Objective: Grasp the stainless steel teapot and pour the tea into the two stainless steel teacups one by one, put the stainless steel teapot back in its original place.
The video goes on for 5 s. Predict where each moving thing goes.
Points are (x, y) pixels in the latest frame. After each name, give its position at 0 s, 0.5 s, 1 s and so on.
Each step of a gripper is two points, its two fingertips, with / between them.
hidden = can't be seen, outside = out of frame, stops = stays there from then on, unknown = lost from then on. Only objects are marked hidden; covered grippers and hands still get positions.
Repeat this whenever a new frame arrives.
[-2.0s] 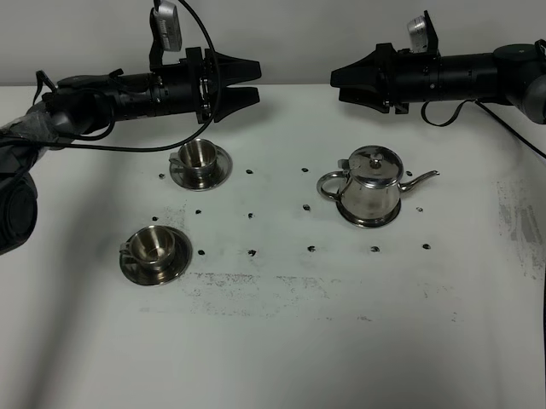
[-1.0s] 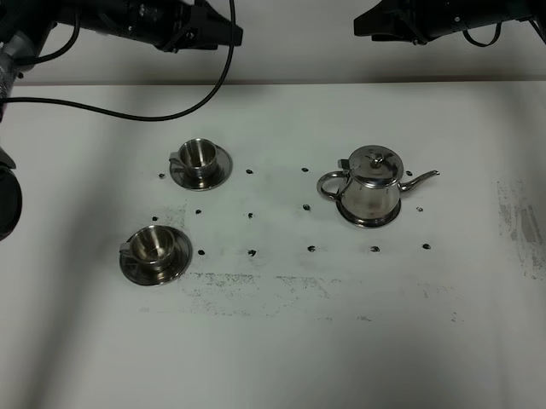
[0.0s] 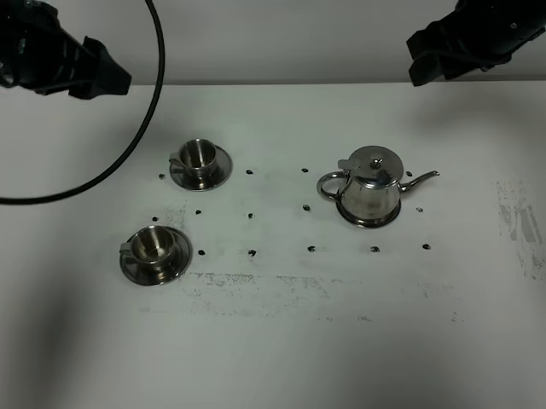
stainless steel teapot: (372, 185) (372, 185) (372, 185) (372, 185) (372, 185) (372, 185) (372, 185) (372, 185) (372, 185) (381, 189) (388, 196)
round steel teapot saucer: (369, 202) (369, 202) (369, 202) (369, 202) (369, 202) (369, 202) (369, 202) (369, 202) (369, 202) (376, 206) (383, 213)
left gripper: (127, 87)/(92, 92) (22, 158)/(2, 169) outside outside outside outside outside outside outside outside outside
right gripper: (414, 81)/(444, 76) (455, 89)/(489, 96) (428, 111)/(462, 116) (402, 133)/(435, 135) (375, 155)/(408, 155) (347, 160)/(379, 158) (319, 165)/(350, 162) (302, 172)/(332, 167) (299, 181)/(328, 176) (314, 203)/(337, 200) (325, 222)/(343, 218)

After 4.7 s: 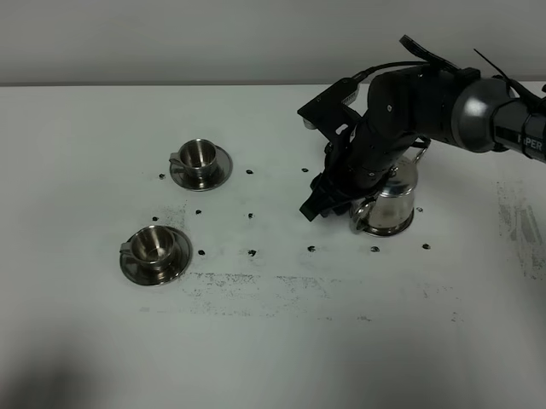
right gripper: (322, 213)/(341, 211) (327, 230)/(345, 223) (341, 241)/(358, 233) (354, 252)/(372, 244) (368, 263)/(385, 255) (378, 269)/(396, 259) (388, 274)/(407, 262) (397, 272)/(417, 260) (403, 244)/(424, 234) (408, 223)/(429, 215) (410, 231)/(429, 224)

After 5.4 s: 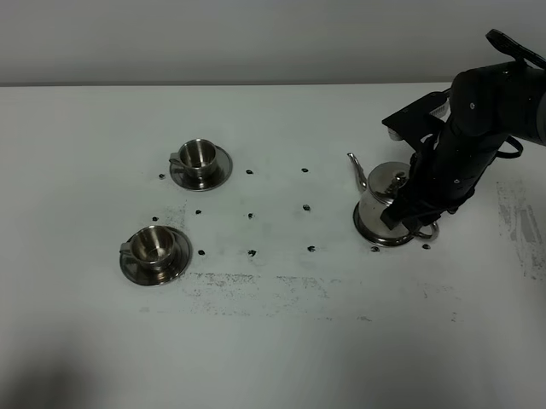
stainless steel teapot: (389, 201) (388, 199) (370, 190) (347, 181) (282, 201) (252, 212) (233, 216) (224, 218) (217, 211) (215, 208) (213, 208)
right gripper: (411, 229)/(430, 222) (414, 226)/(423, 222) (401, 218)/(409, 213) (382, 208)/(390, 202) (321, 216)/(326, 210) (290, 221)/(293, 214) (270, 222)/(273, 215) (263, 222)/(265, 215) (256, 216)/(259, 209) (253, 211)/(255, 204) (249, 210)/(252, 203)

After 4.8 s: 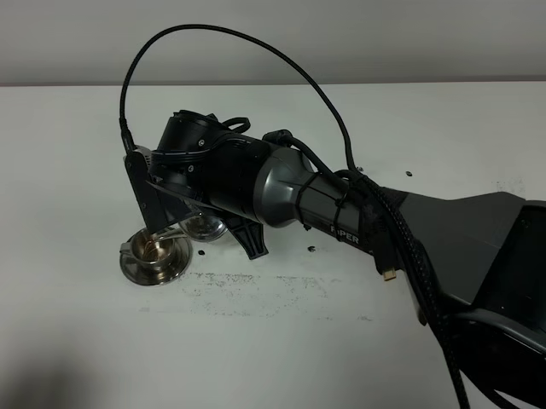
stainless steel teapot: (213, 211) (212, 205) (211, 200) (207, 201) (204, 201) (203, 202) (205, 201) (209, 199) (212, 198) (193, 212) (200, 267)
right gripper: (250, 213)/(253, 206) (249, 206)/(252, 199) (247, 200)/(250, 193) (242, 200)/(245, 193) (238, 200)/(241, 193) (236, 200)/(238, 193) (240, 200)/(242, 194) (245, 201)/(248, 194) (251, 201)/(253, 194) (239, 224)/(242, 216) (240, 291)/(246, 283)

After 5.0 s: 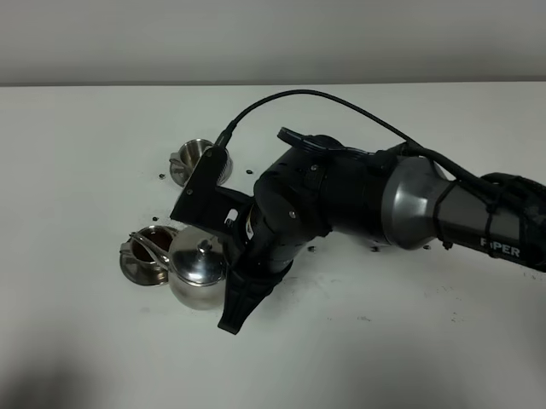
stainless steel teapot: (200, 267) (206, 244) (219, 207) (251, 141) (252, 136) (254, 129) (255, 122) (260, 117) stops
right gripper: (240, 291)/(246, 283) (243, 266)/(249, 259) (254, 226)/(260, 219) (285, 154)/(290, 148) (288, 143)/(291, 137) (291, 134)/(294, 127) (293, 124)/(295, 117) (295, 117)/(298, 110) (296, 112)/(299, 105) stops

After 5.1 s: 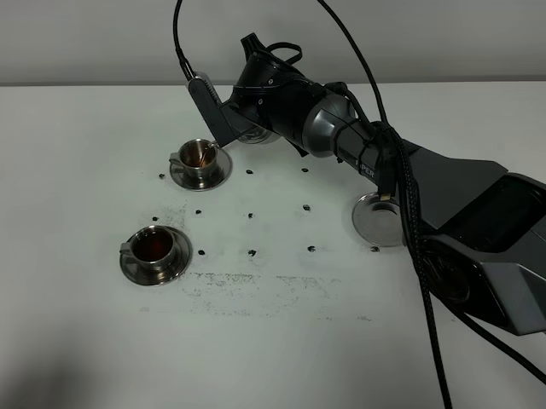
stainless steel teapot: (261, 116) (258, 114) (255, 112) (254, 109) (254, 106) (253, 105) (253, 104) (253, 103) (250, 95) (247, 106) (244, 153)
right gripper: (293, 112)/(296, 105) (290, 108)/(293, 101) (287, 105)/(289, 98) (284, 101)/(287, 94) (284, 98)/(286, 91) (282, 97)/(285, 90) (282, 96)/(285, 89) (282, 95)/(285, 88) (285, 95)/(288, 88) (286, 115)/(289, 108) (282, 171)/(287, 164)

